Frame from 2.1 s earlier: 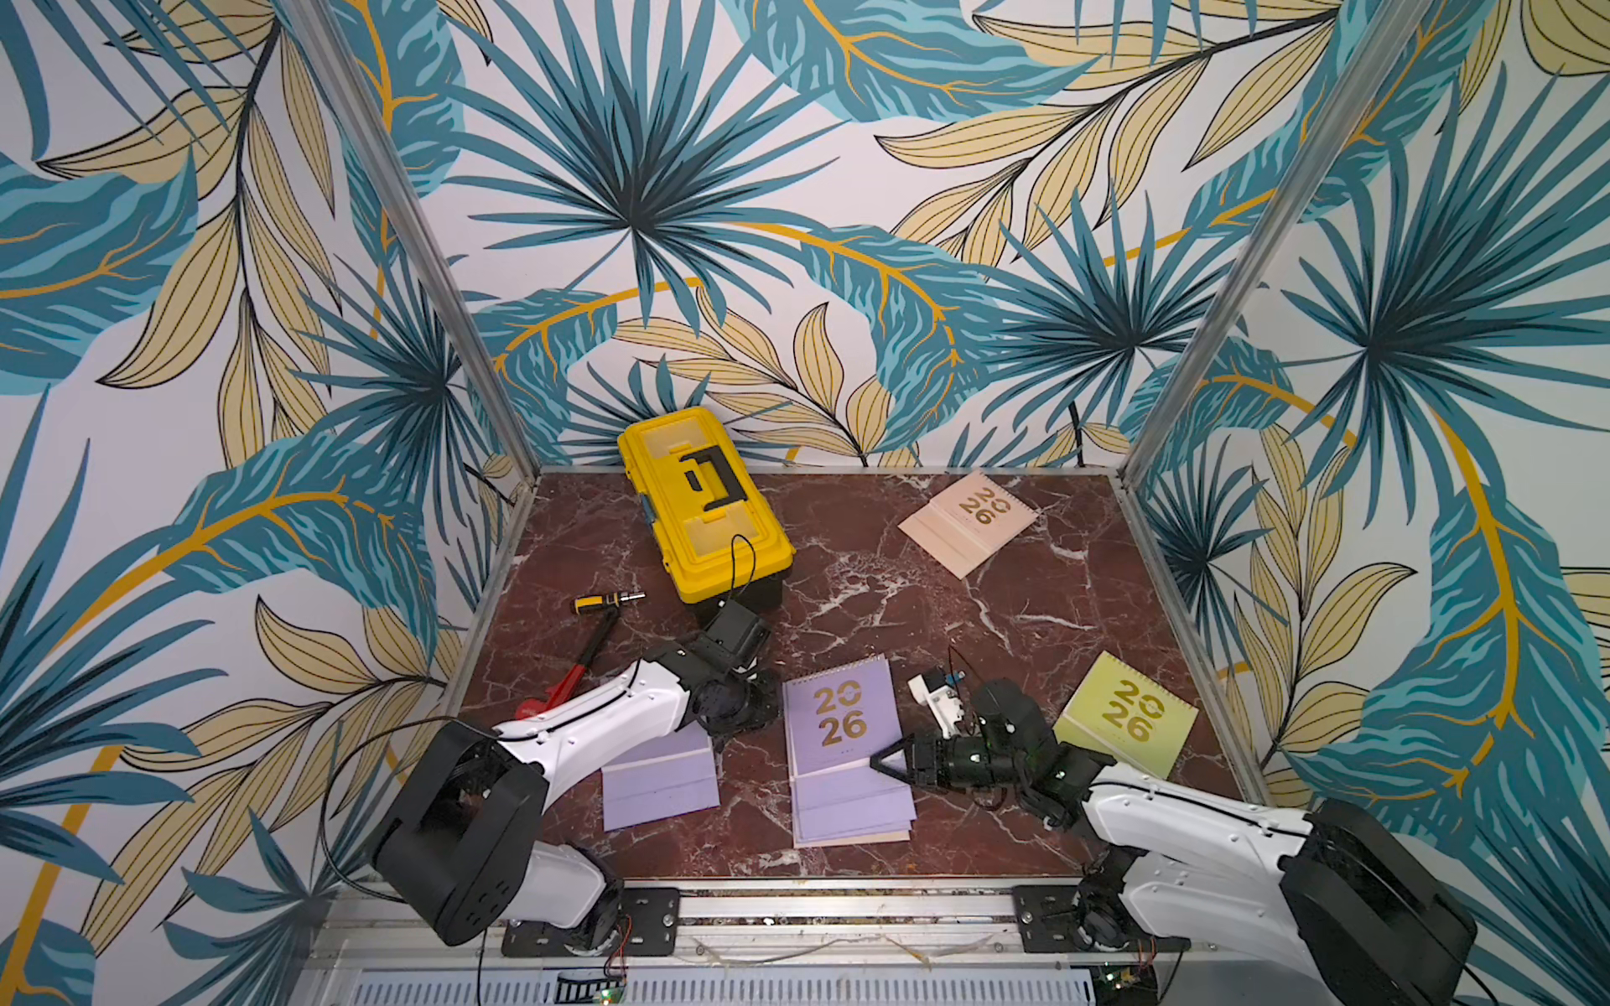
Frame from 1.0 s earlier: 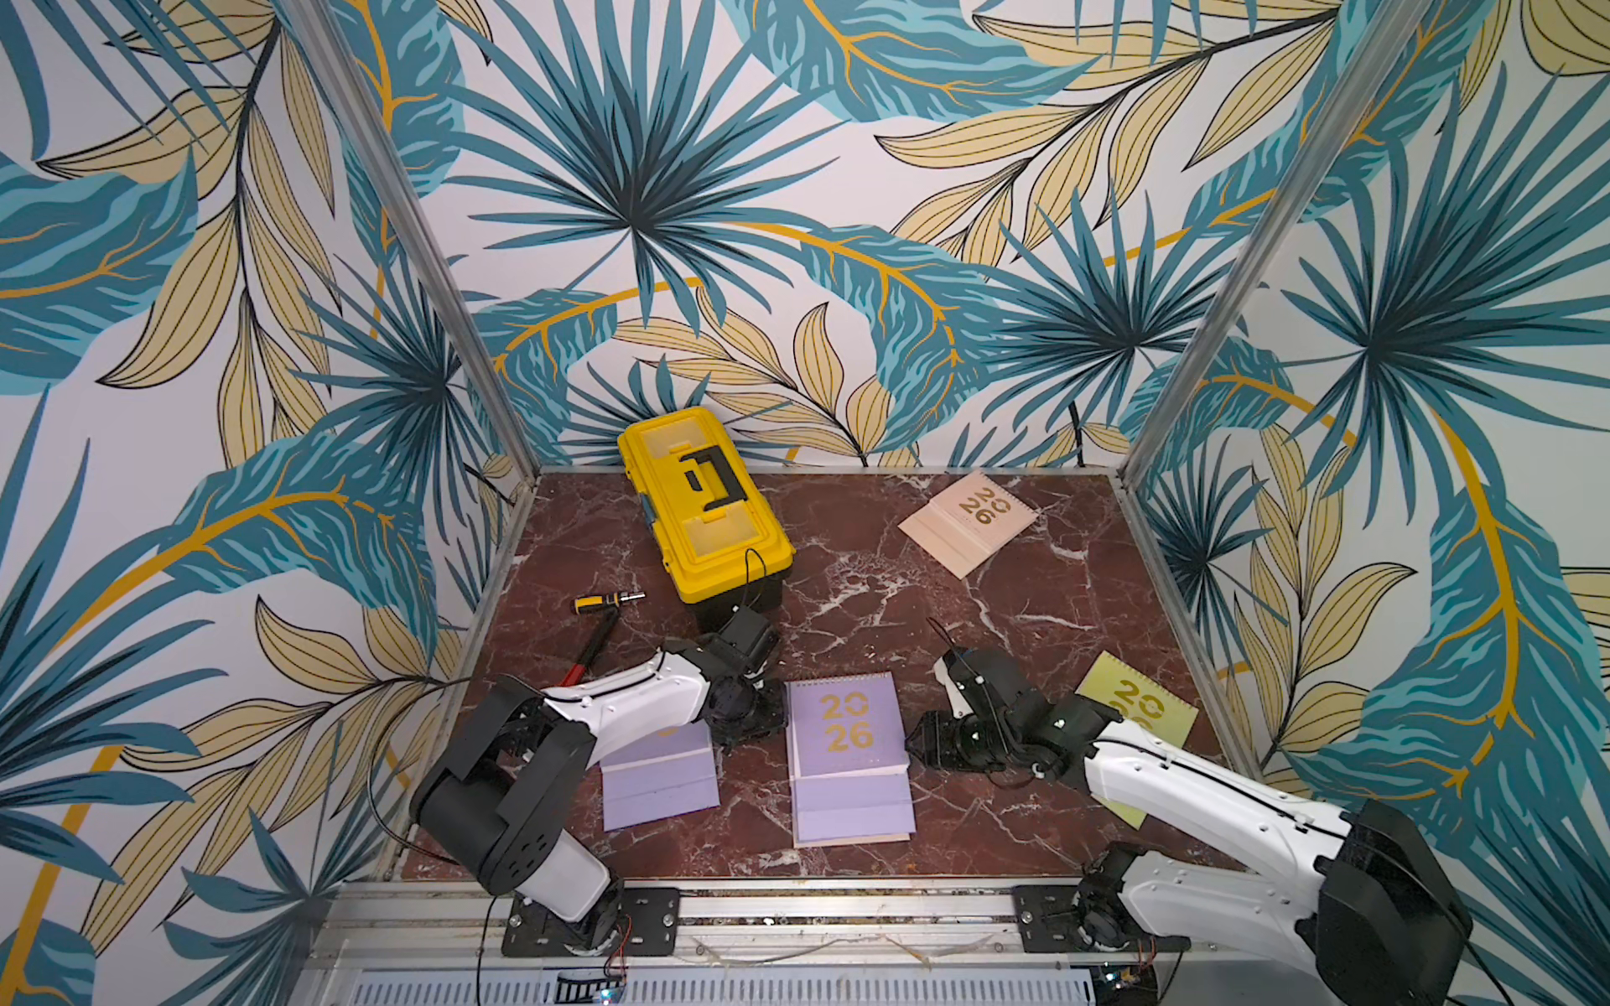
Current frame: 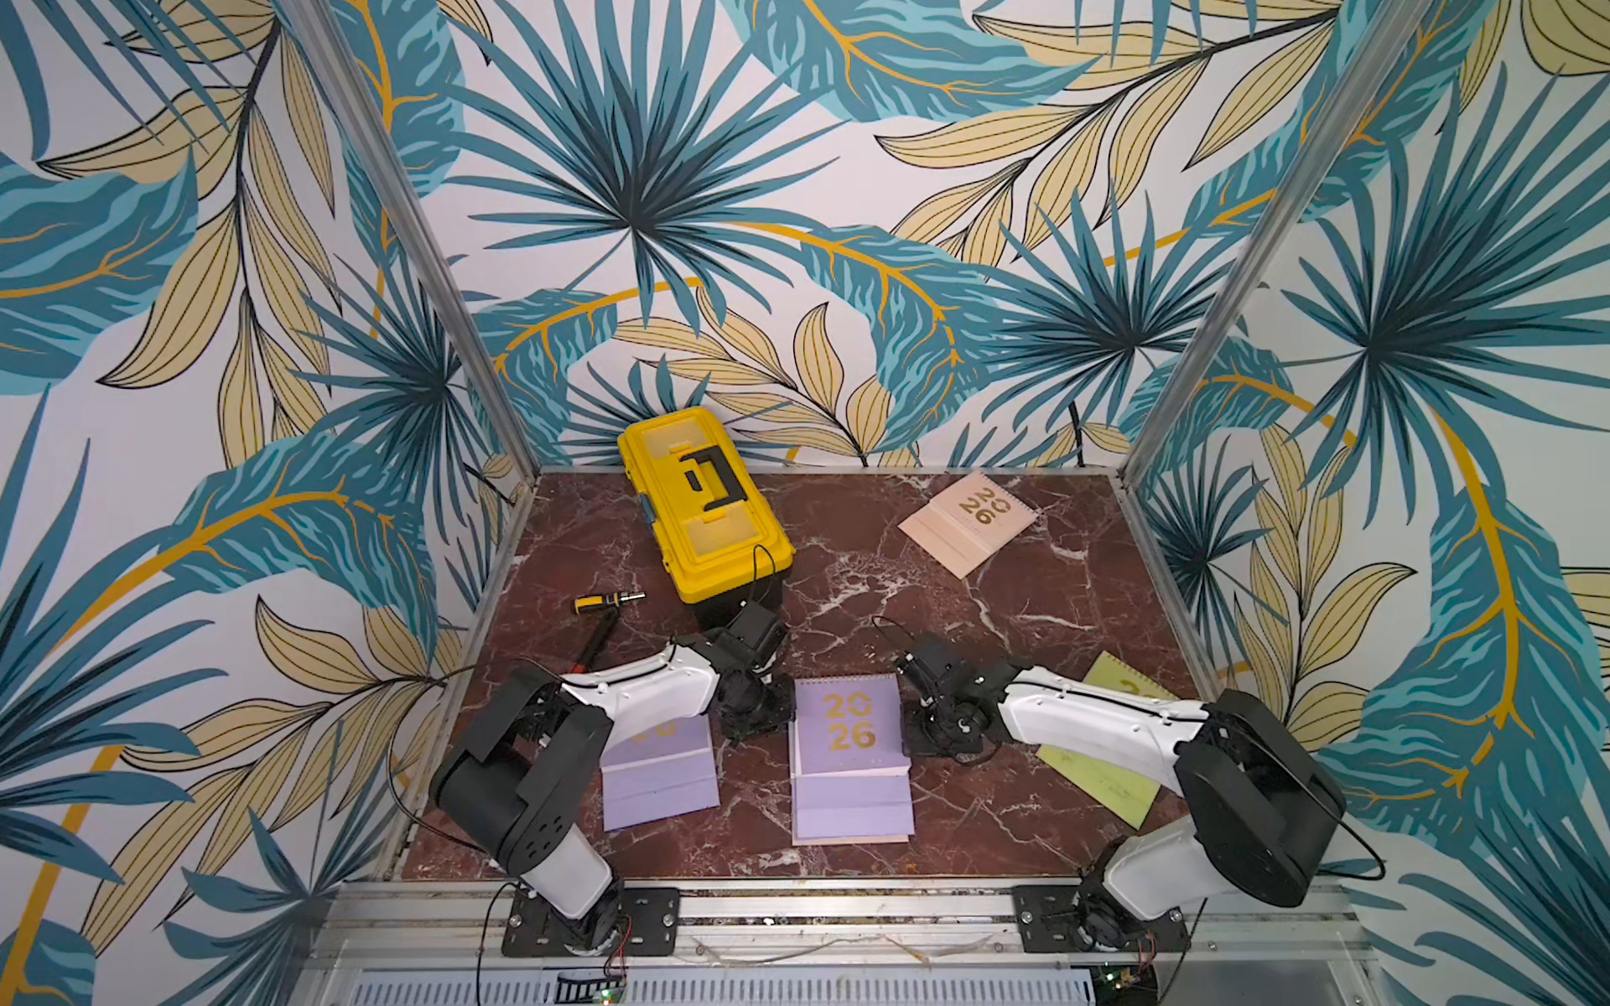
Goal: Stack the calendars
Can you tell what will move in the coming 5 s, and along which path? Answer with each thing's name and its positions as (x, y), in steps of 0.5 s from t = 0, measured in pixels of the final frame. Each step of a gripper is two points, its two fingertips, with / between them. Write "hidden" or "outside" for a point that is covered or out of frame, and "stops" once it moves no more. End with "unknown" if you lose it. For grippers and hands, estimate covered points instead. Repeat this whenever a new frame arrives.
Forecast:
yellow-green 2026 calendar: (1117, 737) (1117, 737) (1117, 737) (1117, 737) (1117, 737) (1117, 737) (1117, 737) (1076, 716) (1021, 690) stops
robot's left gripper: (788, 728)/(788, 728) (791, 728)/(792, 728) (785, 716)/(785, 716) (786, 684)/(794, 683) (882, 653)/(896, 653) (961, 687)/(975, 689) (967, 685)/(981, 686) (965, 682)/(979, 683) (941, 655)/(953, 655) (951, 658)/(952, 658) (957, 666)/(958, 666)
robot's right gripper: (914, 737)/(914, 737) (898, 735)/(898, 735) (929, 724)/(930, 724) (971, 693)/(1025, 711) (1068, 675)/(1123, 718) (1169, 706)/(1210, 772) (1155, 697)/(1198, 756) (1105, 672)/(1145, 724) (1023, 640)/(1067, 679) (1052, 663)/(1095, 708) (1045, 664)/(1086, 709)

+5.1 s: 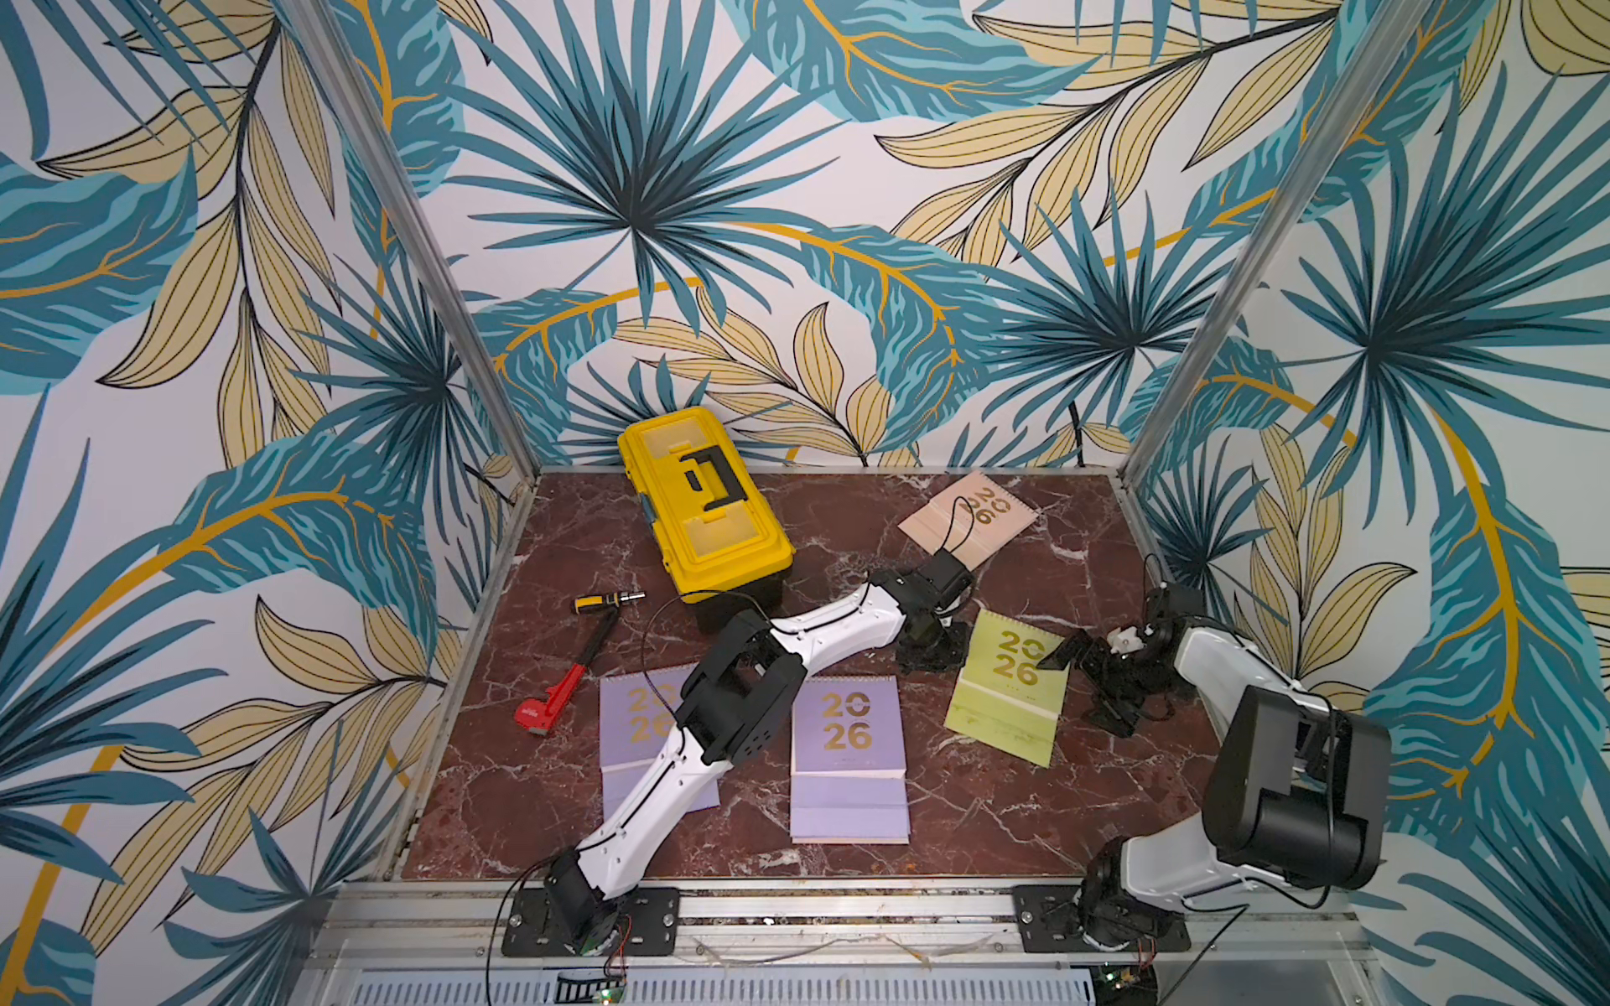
yellow-green 2026 calendar: (1011, 687) (1012, 687) (1016, 687) (1010, 685) (997, 680) (996, 669) (992, 654) (993, 648) (1002, 654) stops
robot's right gripper: (1043, 664)/(1084, 709) (1028, 666)/(1075, 706) (1018, 663)/(1066, 700) (1012, 662)/(1061, 696) (1002, 661)/(1043, 698) (1012, 645)/(1043, 682) (1022, 638)/(1040, 661) (1015, 633)/(1025, 650) (1012, 632)/(1032, 659) (1022, 652)/(1034, 664) (1028, 653)/(1031, 657)

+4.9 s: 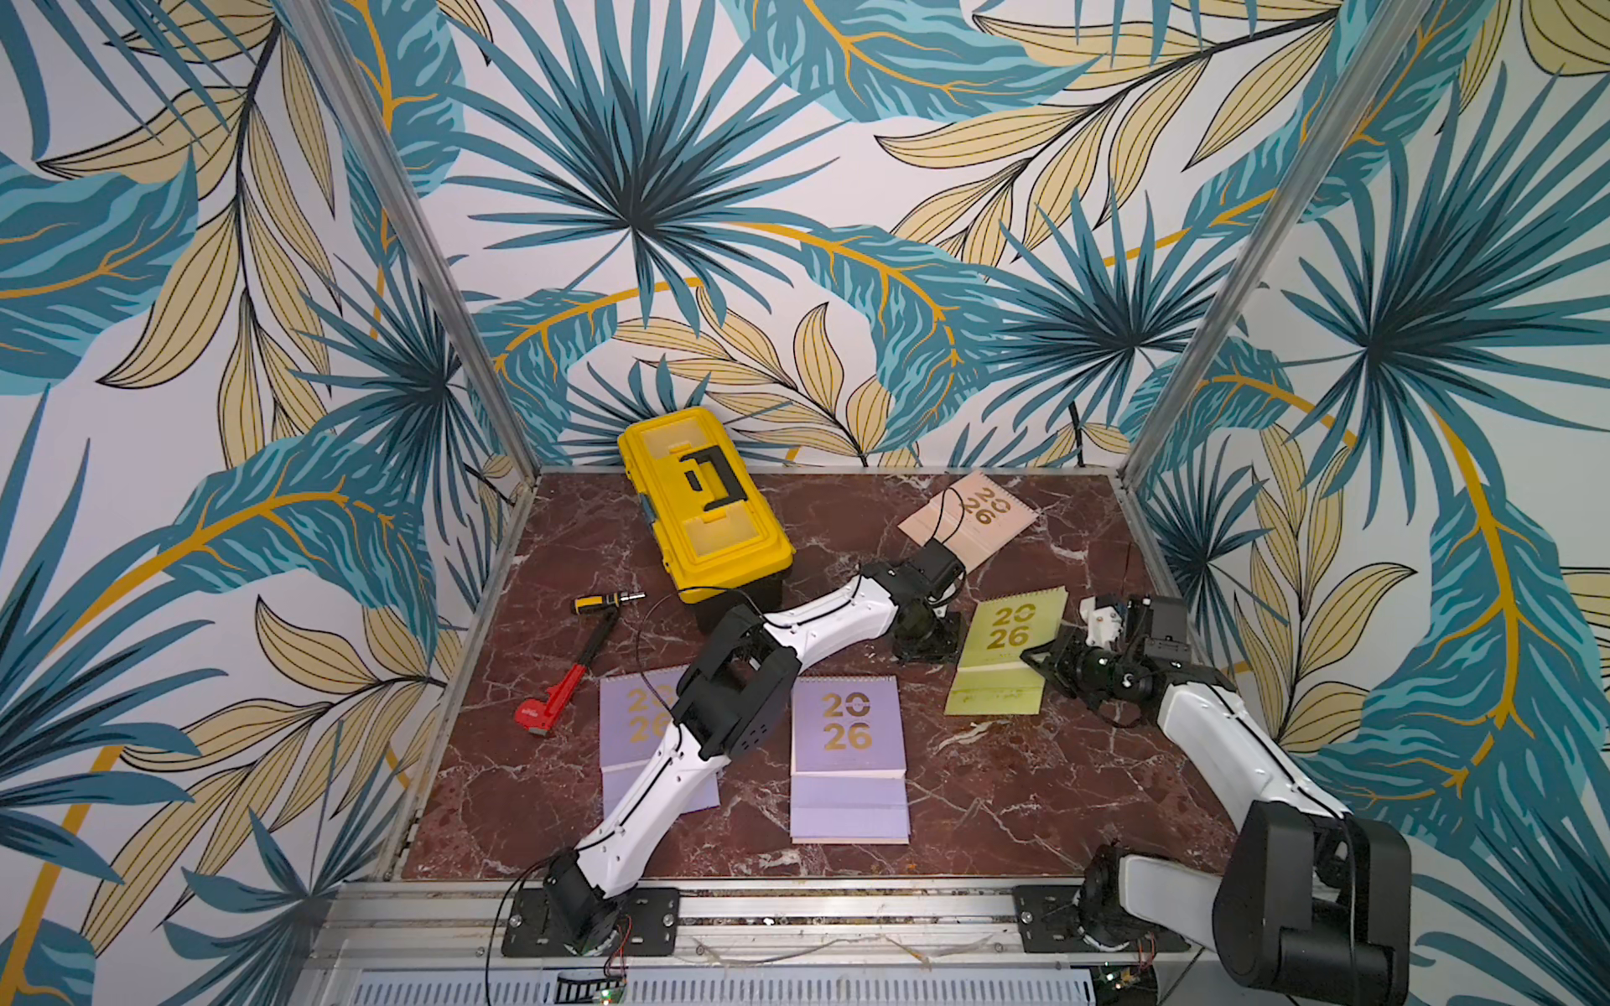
yellow-green 2026 calendar: (1004, 654) (999, 656) (948, 682) (882, 715) (854, 724) (849, 732) (848, 740) (848, 749) stops
robot's left gripper: (955, 660)/(955, 660) (948, 625)/(948, 625) (895, 637)/(895, 637) (839, 656)/(839, 656) (797, 688)/(797, 688) (793, 688)/(793, 688) (793, 690)/(793, 690) (795, 691)/(795, 691) (793, 699)/(794, 699) (796, 702)/(796, 702) (822, 677)/(823, 677)
robot's right gripper: (1027, 652)/(1030, 655) (1021, 659)/(1024, 662) (979, 683)/(981, 686) (904, 722)/(906, 723) (878, 733)/(880, 734) (876, 739)/(878, 741) (872, 745)/(874, 746) (871, 750)/(890, 759) (887, 744)/(919, 753) (905, 743)/(935, 750) (991, 620)/(993, 621)

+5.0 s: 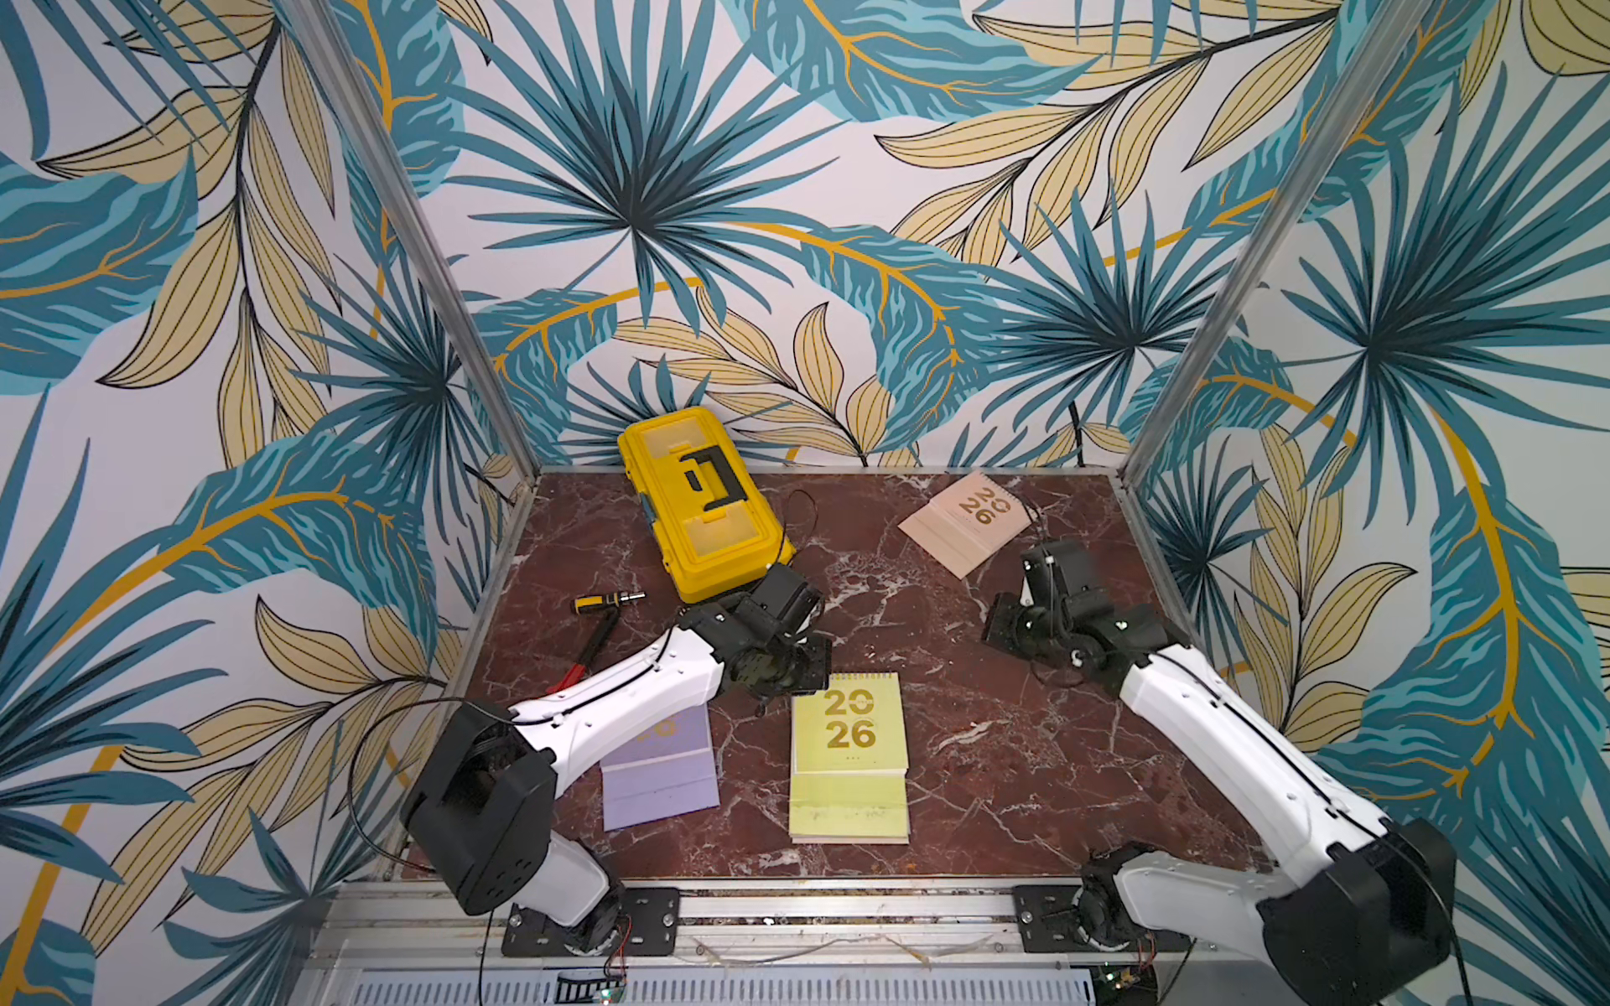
pink 2026 calendar: (969, 523) (969, 523) (969, 523) (969, 523) (969, 523) (969, 523) (969, 523) (969, 523) (969, 523) (943, 526) (908, 533)
robot's left gripper: (822, 677)/(823, 677) (850, 661)/(850, 661) (861, 660)/(862, 660) (868, 651)/(869, 651) (872, 643)/(872, 643) (872, 639)/(872, 638) (871, 626)/(871, 626) (875, 623)/(876, 623) (875, 623)/(876, 623) (875, 623)/(875, 623) (882, 571)/(883, 571)
robot's right gripper: (990, 621)/(993, 622) (991, 523)/(991, 523) (960, 472)/(993, 488) (959, 488)/(995, 513) (958, 513)/(998, 536) (969, 459)/(1013, 484) (1024, 434)/(1049, 475) (1061, 438)/(1074, 484) (1041, 453)/(1050, 499) (1019, 455)/(1024, 501) (955, 482)/(972, 525)

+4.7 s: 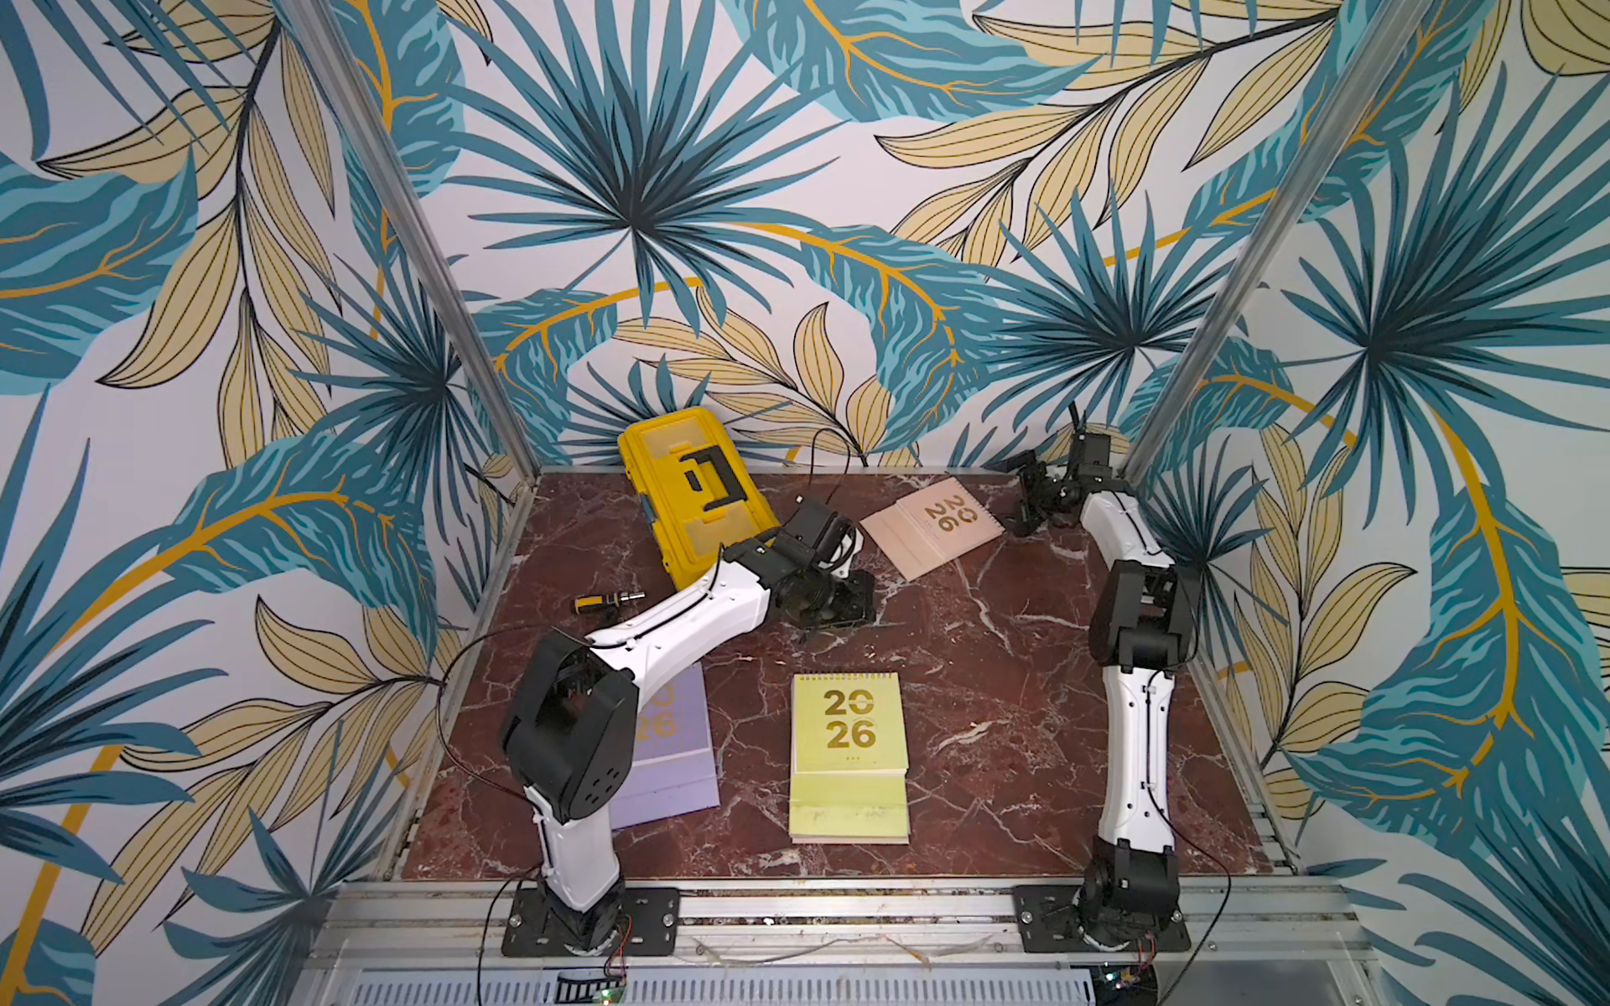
pink 2026 calendar: (931, 528) (893, 536) (893, 536) (893, 536) (893, 537) (892, 548) (884, 581) (877, 591) (876, 594) (881, 596) (904, 606)
robot's left gripper: (873, 615)/(874, 615) (880, 560)/(880, 560) (862, 514)/(867, 513) (867, 518)/(872, 517) (875, 476)/(881, 475) (873, 493)/(878, 491) (868, 502)/(873, 500) (861, 548)/(866, 547) (863, 549)/(869, 549) (845, 583)/(851, 584) (868, 598)/(874, 598)
robot's right gripper: (993, 464)/(1002, 509) (943, 495)/(964, 537) (971, 490)/(994, 535) (959, 496)/(981, 537) (911, 436)/(918, 477) (903, 454)/(915, 499) (918, 500)/(938, 546) (930, 526)/(957, 573) (926, 566)/(965, 607) (943, 582)/(983, 623) (962, 604)/(996, 652)

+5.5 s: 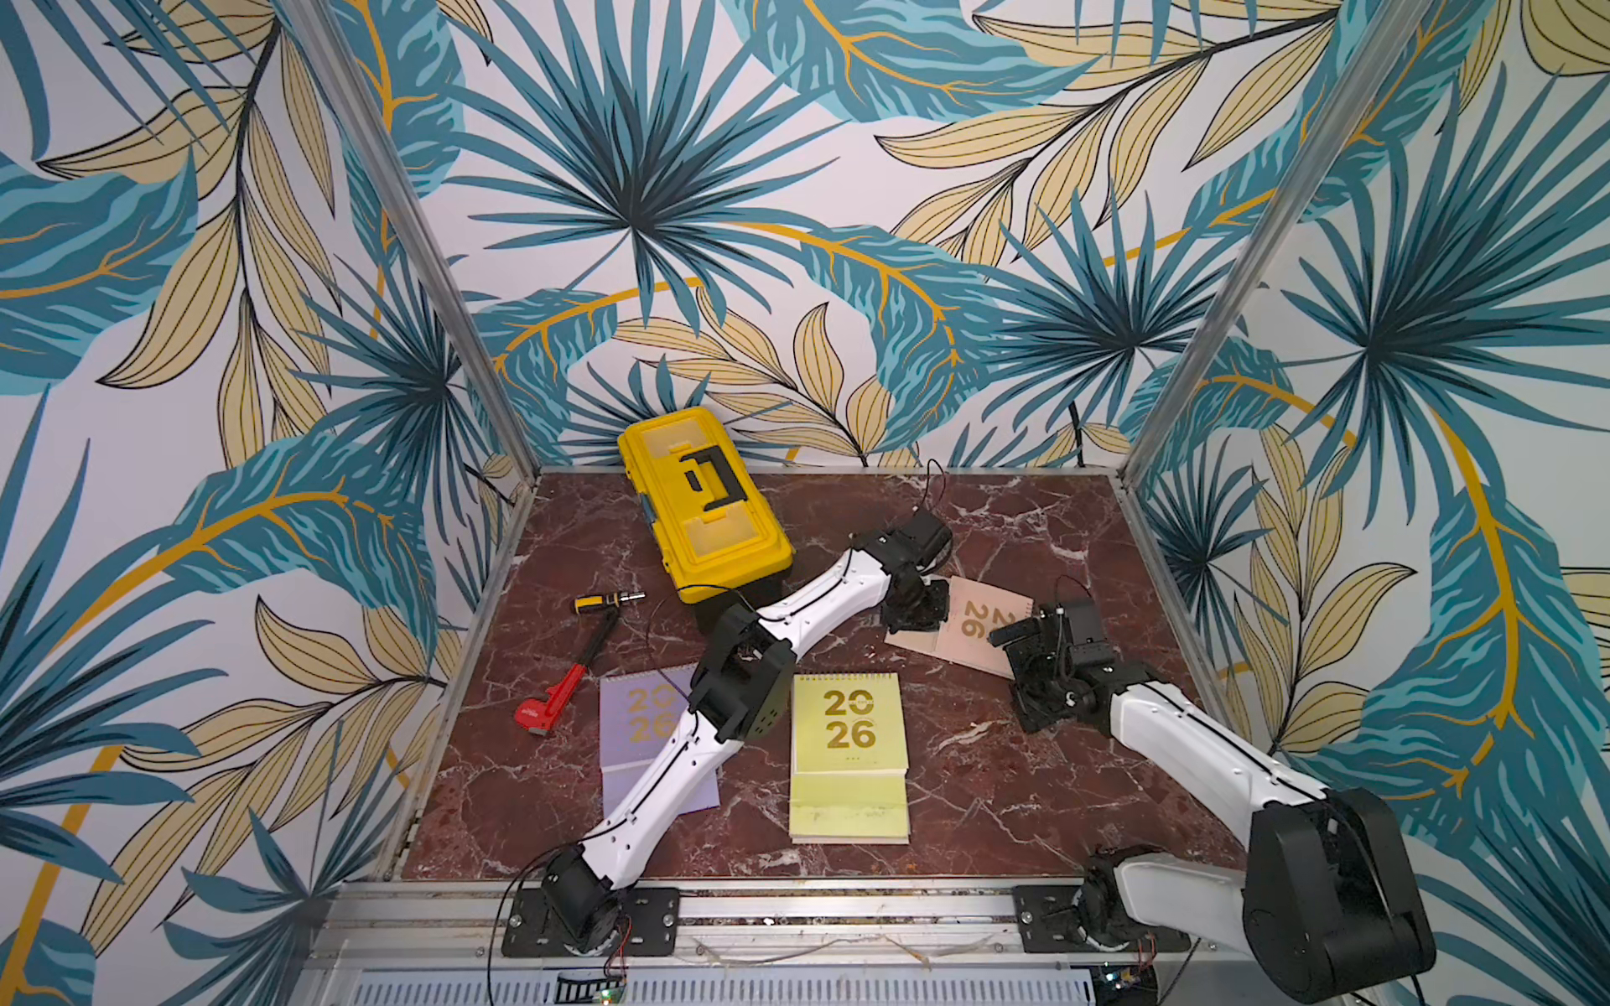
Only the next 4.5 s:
robot's left gripper: (934, 629)/(940, 628) (939, 619)/(945, 619) (925, 557)/(930, 556) (926, 572)/(931, 571) (924, 606)/(929, 605) (929, 612)/(932, 612) (935, 552)/(939, 551) (937, 573)/(940, 573) stops
robot's right gripper: (994, 636)/(1013, 694) (1008, 636)/(1017, 695) (1009, 633)/(1016, 692) (1011, 636)/(1018, 695) (976, 601)/(991, 653) (988, 600)/(1010, 651) (992, 614)/(1010, 666) (988, 598)/(998, 648) (989, 591)/(990, 634) (991, 592)/(985, 625)

